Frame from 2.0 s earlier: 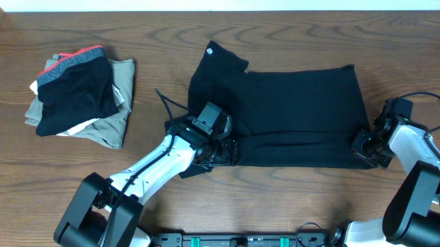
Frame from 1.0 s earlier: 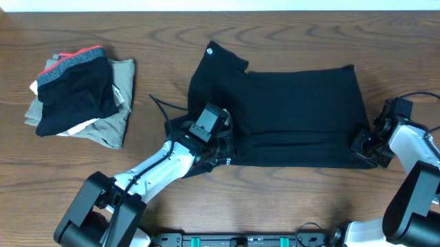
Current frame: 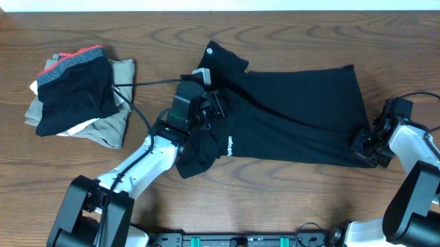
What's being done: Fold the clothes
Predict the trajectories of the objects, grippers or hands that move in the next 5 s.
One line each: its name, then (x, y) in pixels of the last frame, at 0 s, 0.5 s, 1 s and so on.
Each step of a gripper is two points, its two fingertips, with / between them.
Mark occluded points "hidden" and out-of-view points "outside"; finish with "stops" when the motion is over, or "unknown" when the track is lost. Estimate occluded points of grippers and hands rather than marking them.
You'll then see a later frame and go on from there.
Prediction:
black t-shirt: (269, 114) (269, 113) (269, 113) (269, 113) (269, 113) (269, 113) (269, 113) (269, 114) (265, 118) (260, 120) (256, 122)
robot's left gripper: (227, 95)/(228, 94) (218, 104)/(234, 100) (205, 142)/(223, 139) (200, 159)/(214, 159) (202, 167)/(204, 167) (178, 167)/(179, 167) (199, 154)/(199, 154) (206, 167)/(206, 167) (187, 168)/(187, 168) (172, 165)/(173, 165) (158, 170)/(165, 168)
robot's right gripper: (358, 154)/(362, 156) (358, 154)/(362, 157) (357, 154)/(362, 157) (357, 155)/(362, 158) (357, 155)/(362, 158) (357, 156)/(362, 159) (357, 156)/(362, 159) (356, 156)/(361, 159) (357, 156)/(362, 159) (358, 150)/(363, 154) (359, 142)/(365, 146)

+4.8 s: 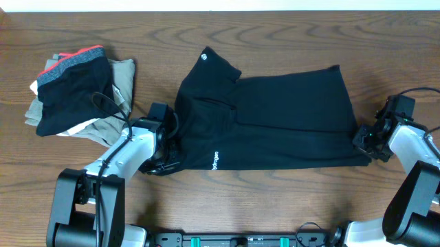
black t-shirt: (256, 121) (256, 122) (255, 122) (255, 121) (255, 121) (255, 121) (255, 121) (255, 121) (255, 121) (251, 124) (249, 126)
robot's left gripper: (162, 169)/(166, 168) (158, 170)/(166, 168) (158, 170)/(165, 168) (158, 170)/(166, 168) (158, 170)/(166, 168) (158, 170)/(166, 168) (151, 164)/(169, 159) (164, 143)/(183, 139) (181, 150)/(185, 149) (174, 154)/(175, 154) (165, 158)/(169, 157)
robot's right gripper: (359, 145)/(365, 149) (355, 139)/(361, 143) (355, 142)/(355, 142) (362, 110)/(362, 110) (353, 120)/(358, 123) (356, 132)/(359, 133) (348, 146)/(350, 147) stops

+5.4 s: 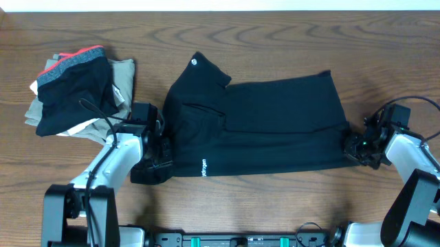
robot's left gripper: (158, 163)/(169, 160) (144, 118)/(165, 114) (166, 59)/(187, 55) (184, 67)/(202, 65) (178, 78)/(197, 76) (183, 83)/(185, 83) (181, 80)/(182, 80) (181, 82)/(181, 82) stops
robot's right gripper: (346, 153)/(349, 155) (365, 133)/(375, 140) (358, 114)/(376, 122) (356, 119)/(373, 127) (358, 121)/(376, 129) (359, 123)/(376, 130) (360, 114)/(375, 120) (335, 84)/(351, 87) (324, 76)/(340, 79) (328, 79)/(336, 80) (331, 80)/(331, 80)

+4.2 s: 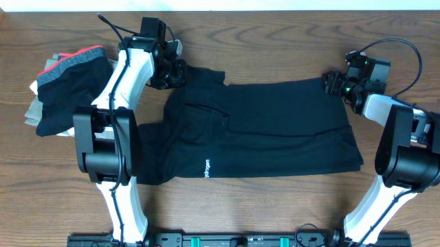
black t-shirt: (248, 130) (248, 131) (248, 131) (249, 134) (249, 141) (249, 145) stops
robot's left gripper: (184, 83)/(184, 83) (184, 83)/(184, 83) (183, 85)/(184, 85) (180, 85)/(180, 85) (177, 100)/(178, 100) (166, 119)/(167, 119) (164, 137)/(165, 137) (163, 155)/(164, 155) (154, 160)/(171, 158) (163, 149)/(175, 147) (185, 138)/(195, 138)
robot's right gripper: (324, 77)/(339, 79) (330, 79)/(333, 80) (331, 83)/(331, 83) (353, 81)/(353, 81) (358, 105)/(358, 105) (358, 123)/(358, 123) (361, 134)/(361, 134) (362, 136)/(362, 136) (360, 140)/(365, 142) (355, 137)/(358, 138) (340, 143)/(343, 145)

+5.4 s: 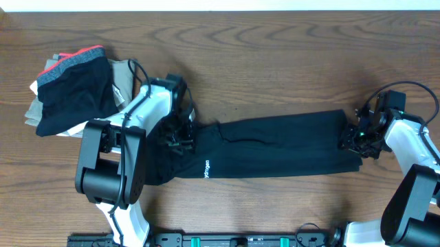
black t-shirt: (250, 148) (250, 148) (250, 148) (250, 148) (248, 150) (274, 149) (289, 149) (269, 151) (264, 152) stops
robot's left gripper: (184, 154)/(194, 153) (184, 158)/(194, 157) (184, 158)/(194, 157) (184, 158)/(194, 157) (183, 159)/(196, 159) (178, 141)/(198, 141) stops
robot's right gripper: (341, 146)/(347, 148) (342, 143)/(353, 148) (350, 131)/(371, 140) (341, 141)/(360, 151) (343, 145)/(343, 145) (370, 140)/(370, 141) (385, 130)/(385, 130) (330, 128)/(330, 128) (304, 133)/(304, 133) (290, 137)/(300, 135) (302, 130)/(309, 129)

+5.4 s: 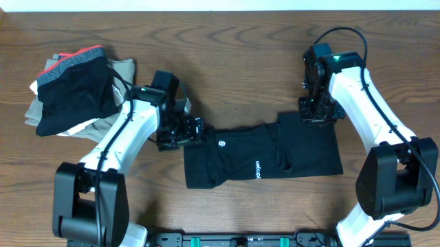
black t-shirt: (265, 150) (265, 150) (268, 150) (271, 150) (274, 150) (247, 145) (220, 140) (193, 136) (210, 142) (216, 143) (218, 143)
robot's left gripper: (181, 147)/(206, 142) (186, 157)/(210, 151) (197, 158)/(219, 150) (202, 160)/(223, 151) (215, 160)/(216, 160) (195, 156)/(196, 156) (151, 136)/(152, 136) (156, 111)/(156, 111) (208, 131)/(209, 132) (224, 133)/(235, 138) (215, 130)/(228, 135)
robot's right gripper: (312, 125)/(320, 125) (313, 125)/(321, 124) (313, 125)/(321, 124) (313, 125)/(321, 125) (313, 126)/(321, 125) (320, 123)/(327, 123) (329, 123)/(336, 123) (331, 124)/(337, 124) (331, 124)/(337, 124) (331, 124)/(337, 125) (321, 123)/(328, 123)

